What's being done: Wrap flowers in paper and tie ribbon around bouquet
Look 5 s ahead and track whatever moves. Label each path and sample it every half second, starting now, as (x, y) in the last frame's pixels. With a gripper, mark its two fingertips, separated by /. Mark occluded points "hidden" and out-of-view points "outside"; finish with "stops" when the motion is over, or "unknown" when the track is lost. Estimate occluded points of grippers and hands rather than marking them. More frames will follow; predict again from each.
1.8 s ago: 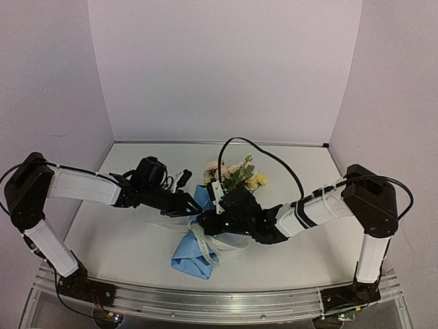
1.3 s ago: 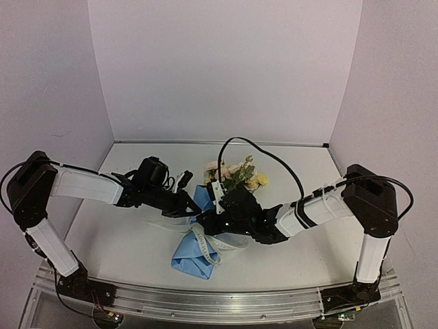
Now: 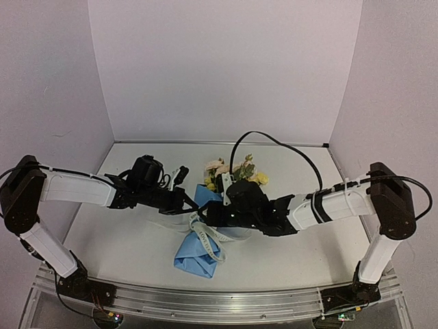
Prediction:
left gripper: (198, 207)/(197, 210) (199, 208)/(198, 211) (200, 209)/(199, 212) (201, 210)/(200, 212) (199, 218)/(197, 221) (200, 218)/(196, 223) (200, 218)/(195, 223) (199, 213)/(196, 217) (194, 213)/(193, 216) (188, 215)/(186, 218) (185, 215)/(184, 218)
right gripper: (198, 212)/(200, 215) (200, 213)/(202, 217) (201, 214)/(203, 218) (203, 215)/(205, 219) (204, 217)/(206, 221) (203, 217)/(205, 221) (203, 217)/(205, 221) (203, 215)/(205, 219) (211, 218)/(213, 222) (218, 226)/(220, 230) (216, 237)/(218, 242)

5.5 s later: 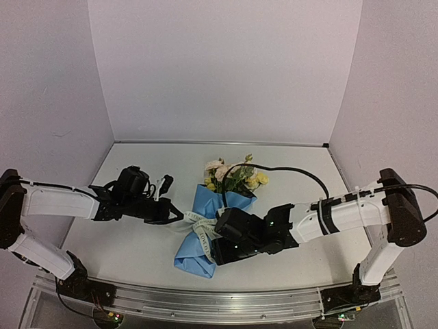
left gripper: (184, 215)/(183, 218) (182, 214)/(181, 217) (178, 214)/(176, 217) (185, 212)/(184, 215) (189, 210)/(187, 214) (187, 212)/(185, 215) (185, 215)/(182, 218) (191, 221)/(180, 230) (195, 220)/(187, 232) (196, 223)/(190, 233) (197, 225)/(192, 235)
right gripper: (211, 251)/(214, 258) (222, 245)/(225, 252) (239, 225)/(241, 229) (241, 230)/(244, 235) (240, 233)/(244, 241) (241, 234)/(244, 245) (243, 235)/(244, 249) (239, 236)/(239, 249) stops

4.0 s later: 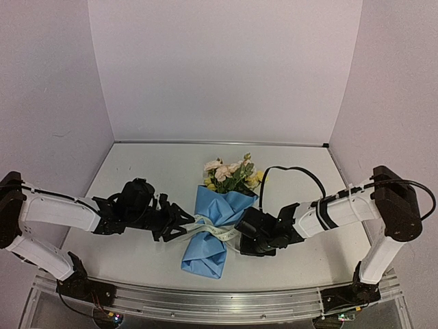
left gripper: (195, 220)/(187, 232) (196, 223)/(190, 233) (197, 225)/(192, 235) (197, 225)/(193, 233) (187, 215)/(185, 217) (189, 219)/(186, 223) (194, 221)/(190, 225) (200, 218)/(197, 222) stops
right gripper: (240, 235)/(241, 249) (240, 235)/(241, 248) (239, 235)/(240, 247) (239, 235)/(241, 246) (240, 232)/(244, 240) (240, 231)/(243, 238) stops

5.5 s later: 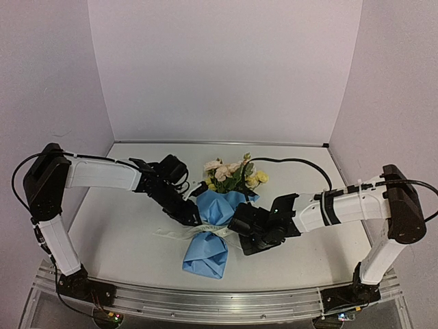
flower bouquet in blue paper: (220, 214) (221, 214) (223, 214) (224, 214) (224, 213) (228, 210) (231, 206) stops
cream printed ribbon: (206, 231) (206, 230) (204, 229) (202, 228) (201, 226) (207, 224) (213, 222) (217, 221) stops
left gripper: (202, 223)/(198, 225) (198, 219)/(196, 221) (188, 215)/(186, 218) (182, 210)/(180, 213) (176, 206)/(175, 209) (176, 203)/(174, 206) (175, 200)/(173, 203) (177, 198)/(175, 201) (179, 196)/(178, 198) stops
right gripper: (237, 231)/(240, 237) (238, 232)/(242, 239) (245, 232)/(248, 239) (243, 230)/(247, 235) (242, 228)/(246, 232) (246, 230)/(249, 234) (250, 232)/(252, 238) (263, 214)/(263, 220) (260, 226)/(260, 231) (252, 228)/(254, 233) (251, 226)/(255, 230)

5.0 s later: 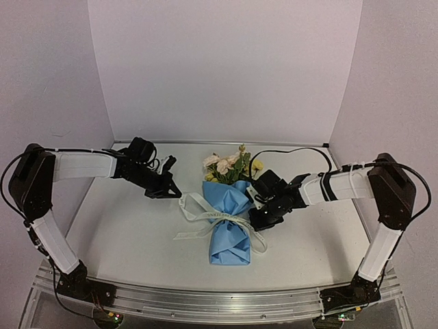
flower bouquet in blue paper: (231, 205) (231, 205) (231, 205) (230, 205) (227, 206) (222, 207) (221, 207) (217, 208) (210, 210) stops
cream printed ribbon: (217, 221) (217, 222) (218, 223) (217, 223) (213, 223) (208, 223) (207, 223) (203, 224) (194, 227) stops
left gripper: (182, 195)/(181, 197) (183, 197)/(181, 200) (185, 199)/(176, 205) (183, 207)/(173, 213) (182, 208)/(172, 215) (180, 213)/(171, 221) (180, 207)/(173, 219) stops
right gripper: (251, 225)/(255, 230) (253, 228)/(257, 232) (265, 229)/(268, 235) (254, 230)/(258, 236) (244, 229)/(249, 236) (240, 229)/(245, 235) (240, 231)/(245, 236) (232, 232)/(237, 237) (222, 236)/(228, 240) (213, 238)/(219, 243) (209, 237)/(214, 242)

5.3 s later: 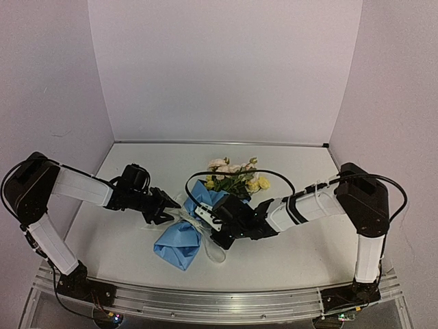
left gripper: (181, 207)/(174, 219) (173, 204)/(165, 214) (175, 201)/(167, 210) (176, 202)/(168, 211) (176, 204)/(169, 213) (177, 206)/(170, 215) (178, 209)/(171, 218) (179, 212)/(173, 220) (179, 213)/(173, 221) (176, 210)/(170, 216) (174, 208)/(168, 214)
right gripper: (211, 236)/(215, 241) (220, 236)/(225, 241) (230, 237)/(233, 242) (237, 239)/(240, 243) (244, 240)/(247, 244) (251, 242)/(254, 246) (255, 242)/(258, 246) (257, 242)/(260, 247) (260, 241)/(263, 245) (263, 237)/(266, 241) (265, 235)/(268, 239)

